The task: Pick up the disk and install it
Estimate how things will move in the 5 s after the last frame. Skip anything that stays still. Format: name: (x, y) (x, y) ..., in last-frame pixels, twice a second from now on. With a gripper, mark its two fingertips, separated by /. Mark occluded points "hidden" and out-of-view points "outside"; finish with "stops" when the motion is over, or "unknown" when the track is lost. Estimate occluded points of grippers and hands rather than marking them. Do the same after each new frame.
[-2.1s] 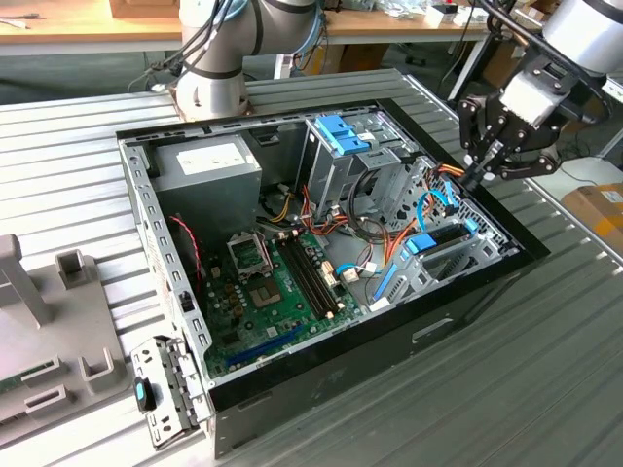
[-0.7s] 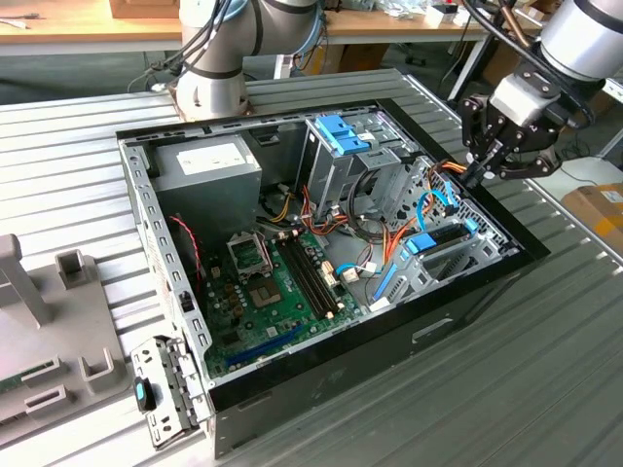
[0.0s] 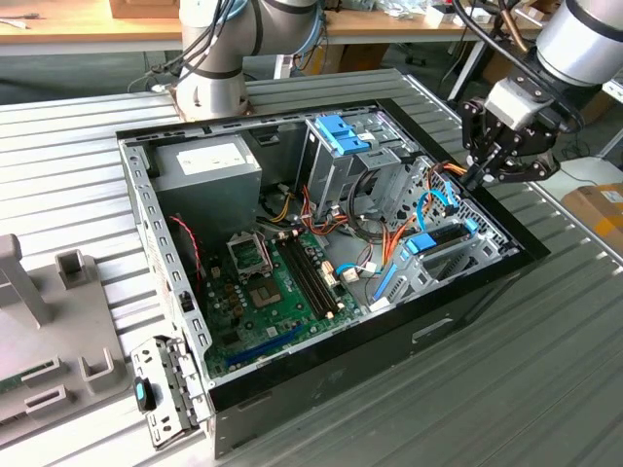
black SATA power connector with coloured wires: (466, 181) (469, 179) (470, 177) (465, 180) (463, 182) (461, 185) (460, 186) (459, 187) (458, 189) stops
gripper: (472, 178)/(476, 181) (473, 174)/(477, 177) (475, 173)/(479, 177) (473, 174)/(477, 178) (466, 179)/(470, 182) (465, 181)/(469, 184) (466, 182)/(470, 186) (462, 183)/(466, 187) (462, 186)/(465, 190) stops

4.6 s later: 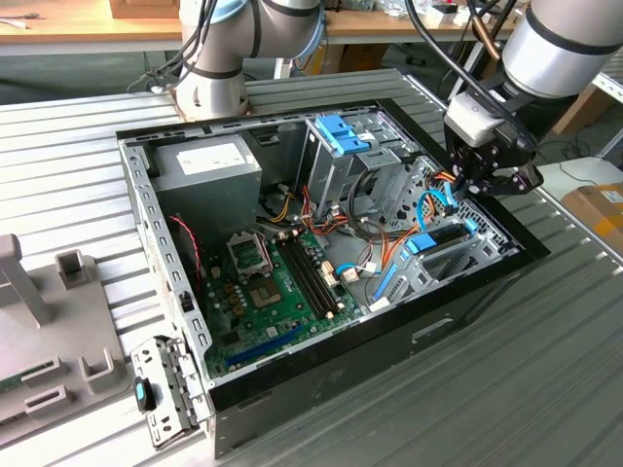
black SATA power connector with coloured wires: (457, 190) (454, 192) (453, 197) (453, 201) (453, 208) (454, 212) (453, 213) (450, 217) (450, 218) stops
gripper: (461, 188)/(465, 192) (457, 189)/(461, 193) (456, 193)/(460, 197) (455, 198)/(459, 202) (455, 206)/(459, 210) (457, 210)/(461, 214) (457, 210)/(461, 214) (454, 214)/(458, 218) (453, 216)/(457, 220) stops

